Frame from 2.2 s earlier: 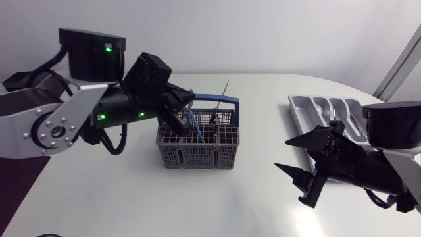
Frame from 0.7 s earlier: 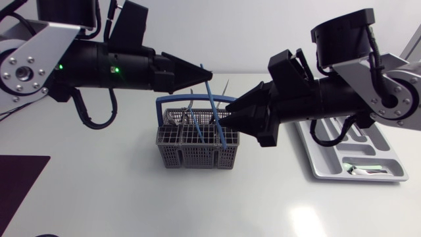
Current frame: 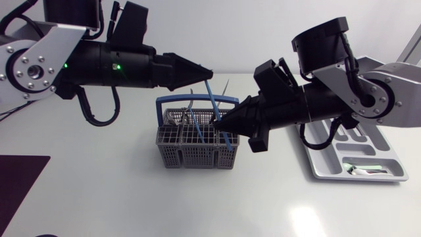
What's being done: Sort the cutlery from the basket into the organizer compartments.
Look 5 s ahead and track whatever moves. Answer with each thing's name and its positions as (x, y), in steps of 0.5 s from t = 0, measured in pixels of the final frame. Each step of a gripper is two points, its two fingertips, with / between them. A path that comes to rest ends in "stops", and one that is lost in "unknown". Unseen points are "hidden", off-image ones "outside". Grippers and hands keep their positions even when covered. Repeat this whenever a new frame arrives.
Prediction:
blue chopstick: (216, 108) (243, 107) (296, 115) (317, 131) (316, 137) (316, 141) (316, 145) stops
robot's left gripper: (212, 81)/(213, 81) (172, 52)/(188, 51) (167, 80)/(185, 88) (164, 94)/(181, 108) (165, 114)/(180, 139) (165, 126)/(176, 155) (164, 129)/(174, 158) (160, 132)/(170, 160) (162, 133)/(172, 162) stops
robot's right gripper: (212, 128)/(213, 126) (240, 126)/(240, 125) (300, 124)/(300, 123) (313, 140)/(314, 140) (309, 147)/(313, 147) (292, 127)/(302, 123) (235, 133)/(245, 121) (200, 136)/(210, 122) (191, 132)/(201, 120) (191, 125)/(195, 120) (196, 122)/(196, 122)

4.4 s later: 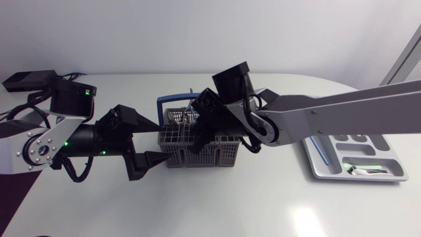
blue chopstick: (201, 131) (202, 127) (203, 123) (220, 100) (292, 97) (308, 121) (320, 142) (316, 151) stops
robot's left gripper: (163, 133)/(173, 162) (163, 133)/(173, 162) (168, 137)/(177, 165) (170, 139)/(180, 168) (170, 141)/(179, 169) (169, 143)/(178, 172) (168, 142)/(177, 172) (164, 139)/(173, 168) (159, 135)/(170, 163) (156, 132)/(168, 160) (154, 128)/(167, 156)
robot's right gripper: (191, 128)/(197, 121) (194, 123)/(195, 122) (194, 110)/(194, 110) (213, 84)/(213, 83) (287, 85)/(287, 85) (320, 109)/(320, 109) (312, 127)/(312, 127) (305, 132)/(307, 132) (293, 111)/(306, 106) (226, 109)/(240, 98) (187, 123)/(199, 111)

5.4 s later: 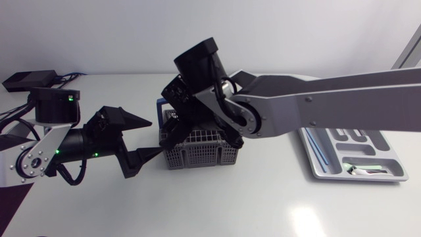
metal spoon: (175, 125) hidden hidden hidden (159, 115) (159, 118) (159, 123) (159, 127) (158, 125) (157, 115) (160, 107)
robot's left gripper: (153, 128)/(165, 155) (150, 129)/(163, 156) (151, 131)/(163, 157) (152, 132)/(164, 158) (154, 127)/(166, 155) (154, 130)/(157, 163) (163, 142)/(161, 166) (165, 168)/(164, 172) (165, 180)/(165, 181) (165, 169)/(165, 169) (169, 172)/(169, 172)
robot's right gripper: (168, 125)/(181, 112) (165, 125)/(172, 118) (169, 122)/(169, 122) (167, 105)/(167, 105) (150, 110)/(150, 110) (157, 115)/(157, 115) (152, 125)/(152, 125) (155, 123)/(155, 123) (164, 116)/(171, 101) (180, 161)/(188, 127) (161, 152)/(170, 127)

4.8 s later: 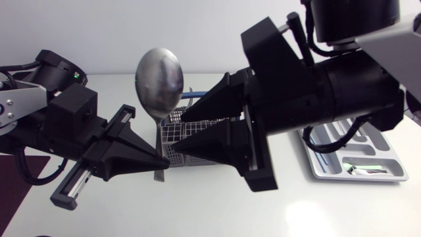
metal spoon: (159, 107) (161, 107) (162, 107) (185, 101) (206, 97) (221, 99) (225, 102) (221, 91) (263, 75) (317, 76) (338, 91)
robot's left gripper: (169, 172)/(169, 172) (170, 172)/(170, 172) (171, 169)/(171, 169) (178, 153)/(178, 153) (187, 144)/(187, 144) (183, 137)/(183, 137) (184, 126)/(184, 127) (195, 134)/(195, 135) (177, 122)/(178, 123) (170, 119)/(170, 120) (167, 116)/(167, 116)
robot's right gripper: (168, 152)/(179, 121) (154, 149)/(161, 131) (155, 144)/(156, 142) (168, 130)/(168, 130) (184, 123)/(184, 123) (200, 121)/(200, 121) (208, 126)/(208, 126) (205, 120)/(205, 120) (257, 91)/(257, 91) (315, 99)/(315, 99) (338, 103)/(338, 103)

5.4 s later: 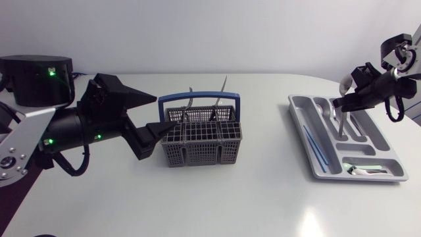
metal spoon: (344, 103) (335, 109) (331, 110) (328, 112) (329, 115) (330, 118) stops
robot's left gripper: (167, 116)/(167, 116) (167, 117)/(167, 117) (167, 118)/(167, 118) (167, 119)/(167, 120) (165, 118)/(166, 119) (155, 105)/(175, 132) (155, 106)/(175, 133) (155, 106)/(176, 134) (145, 105)/(166, 129) (152, 116)/(158, 123) (161, 127)/(161, 127)
robot's right gripper: (341, 112)/(341, 112) (334, 119)/(334, 119) (332, 118)/(332, 118) (331, 115)/(331, 115) (329, 120)/(329, 120) (327, 123)/(328, 123) (324, 123)/(333, 120) (322, 109)/(336, 105) (289, 85)/(301, 80) (256, 96)/(259, 95) (232, 108)/(232, 108)

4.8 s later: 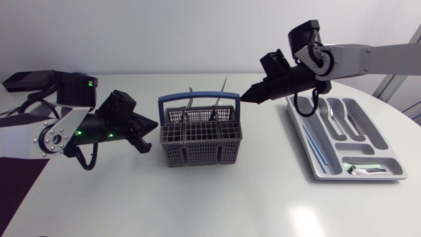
gray cutlery basket with blue handle: (201, 132) (192, 132) (190, 131) (190, 132) (190, 134) (197, 143) (213, 152) (214, 152) (212, 148) stops
metal fork: (187, 111) (187, 109) (187, 108) (188, 109) (189, 110) (201, 118) (224, 127) (224, 128) stops
knife with black handle: (217, 105) (215, 109) (214, 110) (214, 112) (214, 115) (222, 129) (240, 145) (240, 145) (237, 145) stops
robot's left gripper: (157, 128)/(158, 129) (167, 121)/(167, 121) (153, 114)/(153, 114) (145, 128)/(145, 128) (148, 137)/(148, 137) (156, 136)/(156, 136) (173, 130)/(173, 130) (178, 131)/(178, 131) (188, 120)/(188, 120) (176, 127)/(176, 127) (169, 129)/(170, 130)
robot's right gripper: (240, 100)/(241, 100) (233, 117)/(233, 117) (244, 119)/(244, 119) (235, 109)/(235, 109) (225, 113)/(225, 113) (231, 134)/(231, 134) (247, 152)/(247, 152) (251, 162)/(251, 162) (245, 165)/(245, 165) (259, 154)/(262, 150) (256, 149)/(258, 137)

